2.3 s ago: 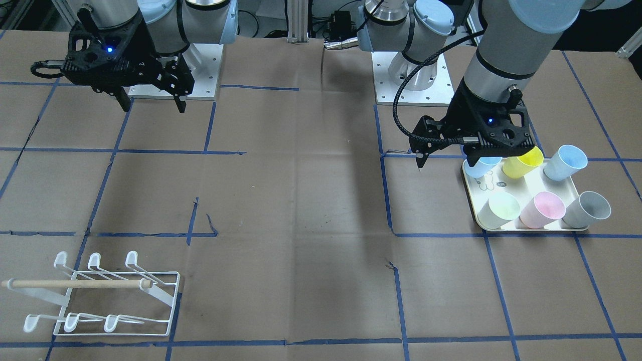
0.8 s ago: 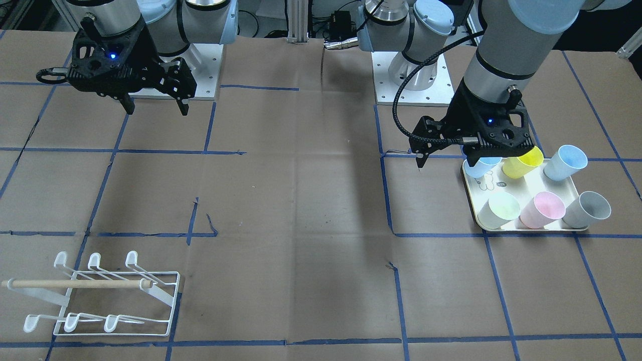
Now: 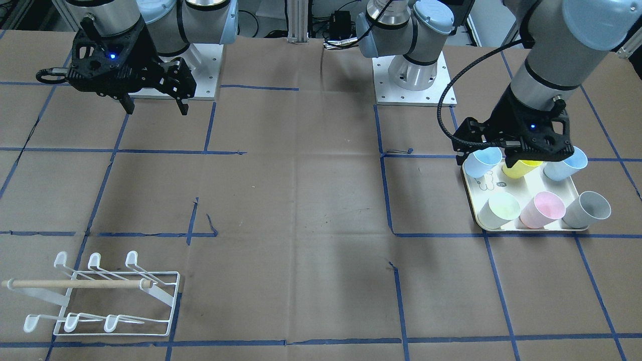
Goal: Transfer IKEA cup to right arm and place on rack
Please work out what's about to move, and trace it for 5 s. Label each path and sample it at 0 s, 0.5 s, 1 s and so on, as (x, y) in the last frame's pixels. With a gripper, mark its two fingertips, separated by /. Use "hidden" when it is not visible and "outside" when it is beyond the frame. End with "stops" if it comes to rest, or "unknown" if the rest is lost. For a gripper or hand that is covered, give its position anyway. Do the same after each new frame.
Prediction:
white cup: (499, 211) (499, 211) (499, 211) (499, 211) (499, 211) (499, 211) (499, 211) (515, 212) (512, 225) (496, 243) (481, 262)
robot's left gripper: (516, 163)/(473, 161) (540, 170)/(500, 167) (526, 197)/(489, 194) (510, 207)/(476, 204) (506, 207)/(473, 205) (500, 207)/(473, 205) (491, 207)/(488, 207) (505, 205)/(504, 205) (517, 201)/(515, 201) (509, 207)/(508, 207) (477, 240)/(475, 240)
robot's right gripper: (184, 112)/(135, 111) (184, 112)/(135, 111) (183, 112)/(134, 111) (183, 112)/(134, 111) (183, 112)/(134, 111) (183, 113)/(134, 111) (186, 114)/(138, 114) (222, 135)/(181, 139) (219, 154)/(192, 145) (228, 164)/(211, 161) (244, 153)/(230, 157)

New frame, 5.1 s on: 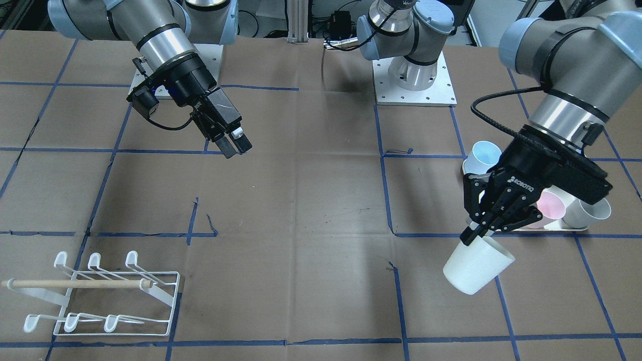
white cup: (478, 265) (407, 256) (362, 242) (336, 224) (309, 207) (300, 201) stops
robot's left gripper: (468, 243)/(467, 242) (406, 233)/(404, 232) (340, 224)/(339, 222) (311, 201)/(310, 200) (303, 182)/(302, 181) (298, 178)/(297, 176) stops
robot's right gripper: (245, 151)/(232, 156) (247, 150)/(236, 154) (246, 150)/(236, 154) (244, 150)/(234, 154) (237, 158)/(227, 161) (247, 173)/(236, 171) (267, 181)/(258, 176) (279, 192)/(270, 184) (287, 204)/(277, 194) (289, 211)/(279, 200) (292, 214)/(281, 203)

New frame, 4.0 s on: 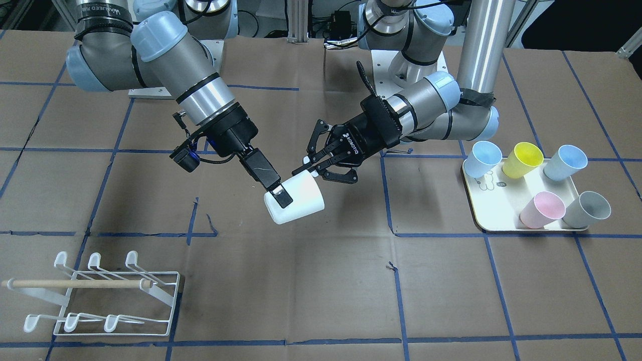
white cup: (295, 199) (295, 199) (296, 199) (296, 200) (284, 209) (270, 219) (252, 232) (184, 273) (115, 315) (89, 333) (100, 329)
robot's left gripper: (294, 178)/(293, 176) (294, 179)/(293, 177) (295, 179)/(294, 177) (295, 179)/(294, 177) (304, 192)/(292, 173) (322, 201)/(294, 161) (362, 212)/(331, 174) (411, 258)/(372, 230) (449, 300)/(403, 293) (446, 241)/(399, 242) (453, 153)/(406, 152)
robot's right gripper: (287, 203)/(277, 193) (289, 211)/(279, 200) (291, 214)/(280, 203) (296, 214)/(288, 206) (297, 213)/(288, 205) (295, 216)/(286, 208) (254, 246)/(243, 240) (154, 290)/(126, 286) (104, 334)/(61, 333) (94, 349)/(51, 348) (105, 344)/(64, 344)

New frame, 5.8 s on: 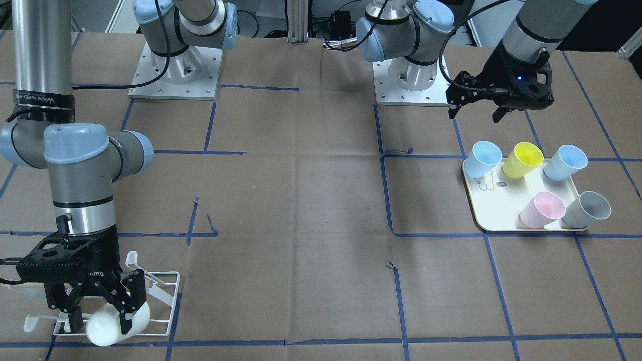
light blue cup: (483, 160) (483, 160) (483, 160) (483, 160) (483, 160) (491, 163) (507, 167) (533, 190) (561, 218) (568, 244) (512, 267)
robot's left gripper: (491, 121)/(451, 117) (506, 117)/(470, 114) (502, 133)/(468, 133) (494, 149)/(462, 149) (484, 152)/(455, 152) (482, 153)/(462, 154) (490, 159)/(489, 159) (525, 167)/(524, 167) (570, 189)/(569, 189) (564, 227)/(562, 227) (518, 243)/(516, 242)
robot's right gripper: (121, 332)/(80, 331) (124, 330)/(70, 329) (117, 336)/(61, 336) (132, 331)/(75, 339) (181, 309)/(136, 320) (200, 275)/(186, 272) (215, 220)/(222, 228) (220, 207)/(233, 216) stops

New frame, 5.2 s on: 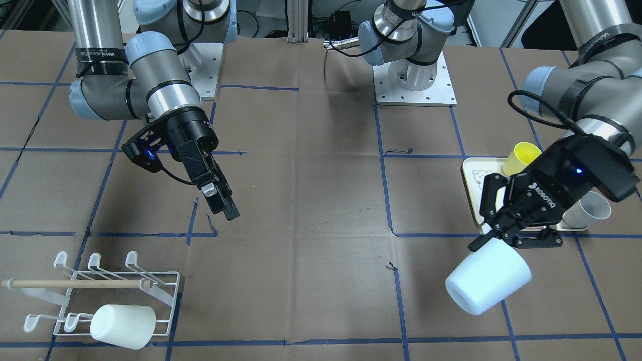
light blue cup: (488, 277) (415, 261) (357, 247) (335, 236) (320, 228) stops
robot's left gripper: (477, 251)/(476, 250) (406, 245)/(405, 243) (347, 228)/(346, 226) (322, 217)/(321, 216) (316, 209)/(315, 208) (315, 208)/(315, 207) (316, 209)/(315, 208) (315, 210)/(314, 209) (315, 210)/(314, 209) (315, 211)/(314, 208) (329, 227)/(310, 197)
robot's right gripper: (220, 210)/(233, 217) (227, 215)/(238, 219) (241, 219)/(247, 221) (250, 218)/(255, 220) (282, 219)/(281, 221) (299, 228)/(296, 229) (309, 238)/(305, 237) (311, 242)/(306, 240) (312, 244)/(307, 241) stops

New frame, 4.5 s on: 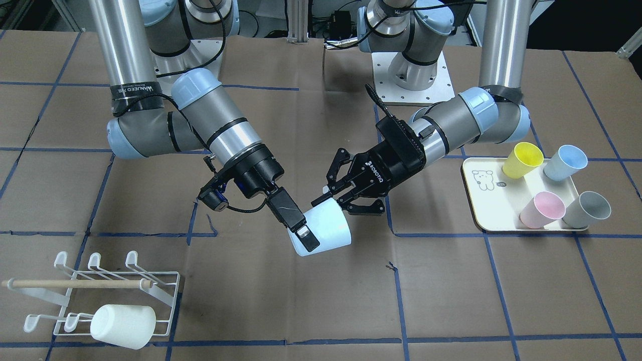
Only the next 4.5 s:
light blue cup: (320, 229) (320, 229) (319, 229) (276, 245) (183, 281) (102, 311) (66, 319) (30, 327) (18, 331) (45, 330)
robot's left gripper: (316, 211)/(314, 208) (330, 228)/(310, 197) (368, 236)/(335, 195) (428, 252)/(387, 216) (484, 288)/(437, 266) (493, 303)/(441, 290) (485, 232)/(436, 229) (474, 163)/(426, 162) (472, 155)/(425, 154) (473, 155)/(426, 154)
robot's right gripper: (314, 246)/(310, 244) (314, 246)/(310, 244) (314, 246)/(309, 244) (286, 261)/(282, 259) (197, 296)/(182, 300) (109, 322)/(69, 331) (28, 342)/outside outside (20, 339)/outside (40, 328)/outside

